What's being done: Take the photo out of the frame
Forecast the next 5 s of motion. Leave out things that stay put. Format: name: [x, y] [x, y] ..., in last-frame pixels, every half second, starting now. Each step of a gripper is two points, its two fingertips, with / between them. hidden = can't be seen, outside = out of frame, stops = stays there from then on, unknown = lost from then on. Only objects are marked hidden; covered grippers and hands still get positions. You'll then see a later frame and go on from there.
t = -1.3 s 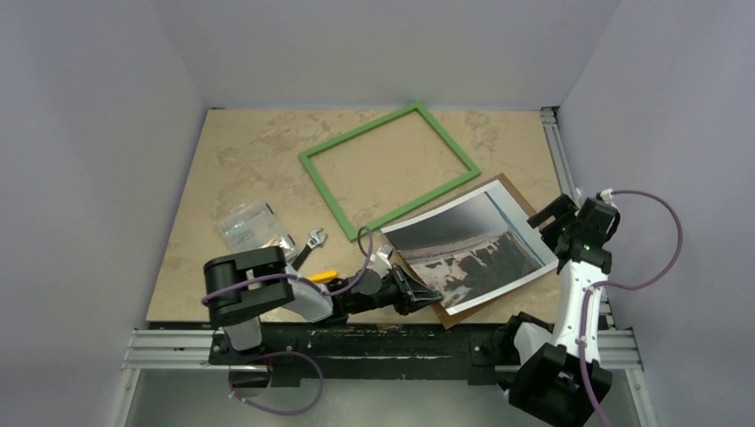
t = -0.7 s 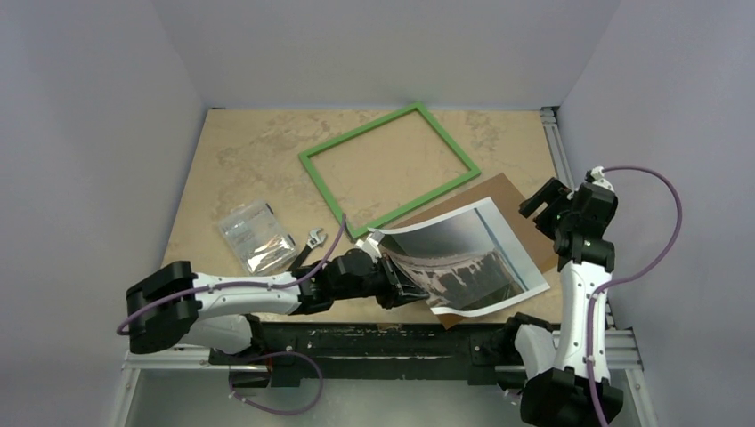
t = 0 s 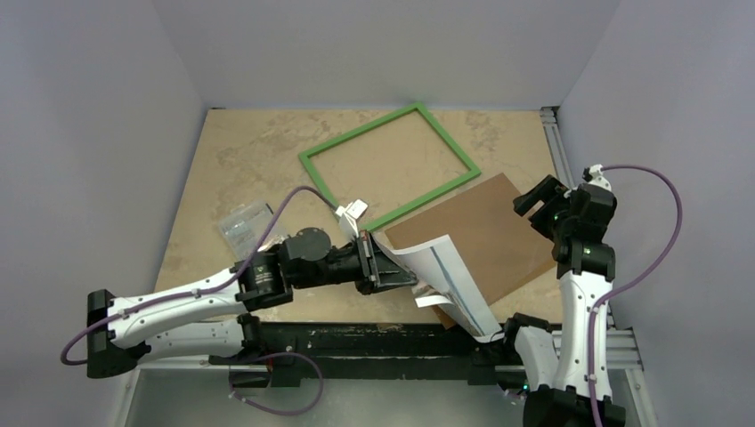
white-bordered landscape photo: [439, 281] [404, 226] [457, 199] [490, 220] [491, 262] [480, 259] [469, 271] [470, 278] [471, 280] [470, 275] [470, 256]
robot's left gripper: [416, 278]/[416, 278] [382, 202]/[382, 202] [473, 144]/[473, 144] [467, 200]/[467, 200] [433, 283]/[433, 283] [410, 268]/[410, 268] [403, 288]/[403, 288] [414, 318]/[418, 316] [421, 315]/[423, 314] [420, 296]/[420, 296] [421, 269]/[421, 269]
robot's right gripper: [517, 200]/[538, 217] [517, 199]/[538, 216] [545, 166]/[569, 186] [554, 164]/[580, 185] [542, 183]/[567, 203] [535, 191]/[560, 209] [502, 222]/[524, 237] [498, 220]/[521, 233] stops

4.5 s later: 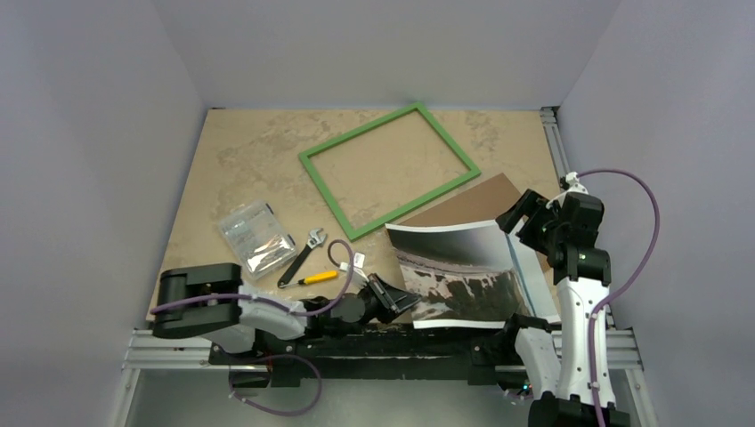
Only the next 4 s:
white-bordered landscape photo: [470, 275] [470, 256] [464, 239] [458, 250] [473, 249] [486, 249] stops
robot's left gripper: [420, 295]/[420, 295] [422, 268]/[422, 268] [412, 242]/[412, 242] [415, 276]/[415, 276] [435, 288]/[435, 288] [450, 287]/[453, 282] [414, 290]/[427, 279] [297, 170]/[319, 182] [265, 158]/[294, 175]
robot's right gripper: [500, 218]/[522, 231] [499, 218]/[522, 231] [501, 219]/[524, 232] [501, 219]/[524, 231] [501, 220]/[524, 233] [501, 220]/[524, 233] [505, 212]/[529, 225] [523, 200]/[554, 211] [534, 203]/[572, 216]

